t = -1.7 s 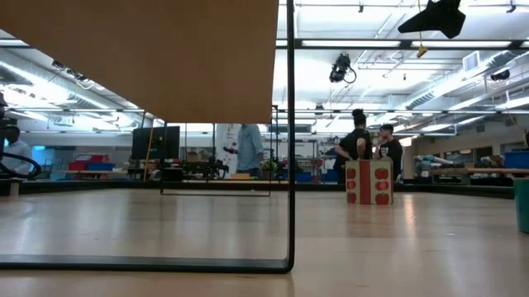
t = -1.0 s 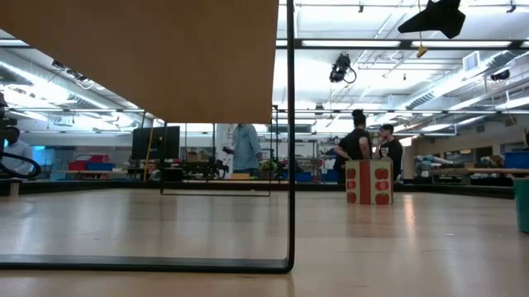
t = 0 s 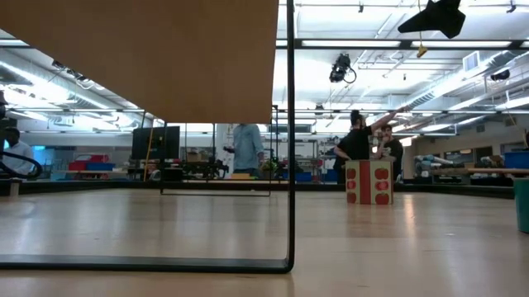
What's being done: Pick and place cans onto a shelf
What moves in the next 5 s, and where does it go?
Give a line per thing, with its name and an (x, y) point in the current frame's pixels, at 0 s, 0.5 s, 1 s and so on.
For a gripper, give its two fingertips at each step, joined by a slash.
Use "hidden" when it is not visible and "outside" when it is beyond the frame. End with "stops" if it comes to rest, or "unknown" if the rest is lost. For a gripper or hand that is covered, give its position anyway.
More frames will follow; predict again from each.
robot's left gripper: (124, 63)/(130, 61) (117, 55)/(124, 54) (129, 54)/(137, 53) (135, 51)/(141, 49) outside outside outside outside (248, 28)/(249, 27) (231, 32)/(231, 31) (234, 33)/(234, 32)

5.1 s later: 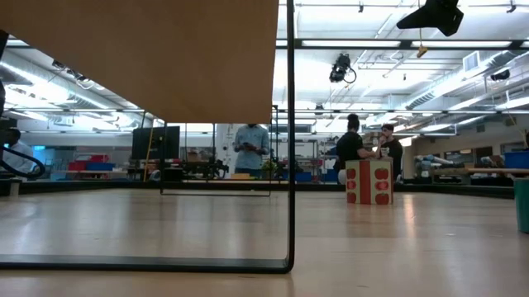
robot's left gripper: (228, 37)/(228, 36) (207, 40)/(207, 39) (202, 40)/(202, 39) (200, 39)/(200, 38) outside outside outside outside outside outside outside
robot's right gripper: outside/(398, 28) outside/(398, 28) outside/(398, 28) outside/(398, 28) outside/(412, 30) outside/(413, 27) outside/(452, 14) outside outside outside outside

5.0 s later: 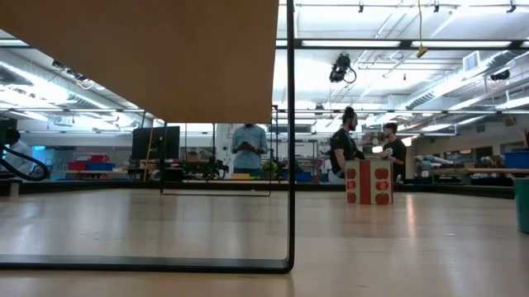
pale metal can: hidden hidden hidden hidden hidden hidden hidden (307, 7) (288, 6) hidden hidden
robot's right gripper: outside outside outside outside outside outside outside/(466, 47) outside/(348, 1) outside outside/(250, 8) outside/(247, 16)

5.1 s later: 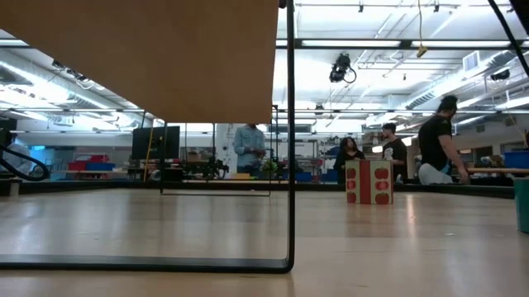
robot's right gripper: outside/(246, 17) outside/(231, 26) outside/(245, 14) outside/(252, 24) (219, 9)/(220, 28) (205, 1)/(215, 24) outside/(229, 13) outside/(187, 2) outside/(176, 8) outside (216, 36)/(226, 55)

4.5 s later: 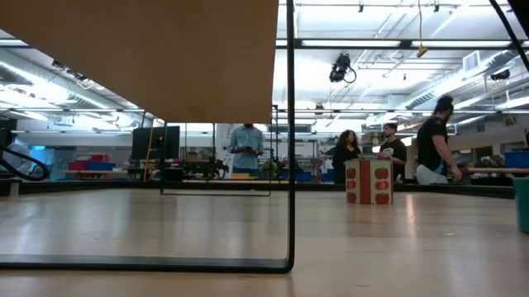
robot's right gripper: outside (216, 36)/(226, 55) (278, 42)/(280, 54) (335, 90)/(332, 98) (384, 52)/(349, 89) (418, 3)/(372, 66) outside/(421, 43) outside outside outside outside/(509, 77)

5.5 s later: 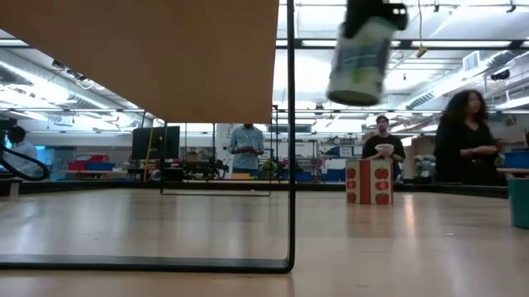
white and green labelled can: (360, 61) (310, 56) (267, 54) (259, 59) (258, 65) (256, 74) (255, 79) (255, 80) (255, 81) hidden hidden
robot's right gripper: (353, 38)/(364, 61) (294, 39)/(308, 58) (263, 38)/(277, 58) (255, 54)/(270, 71) (255, 58)/(270, 75) (251, 60)/(266, 77) (250, 59)/(265, 78) (244, 60)/(258, 77) (226, 56)/(240, 73) (251, 39)/(260, 50) (290, 79)/(298, 85)

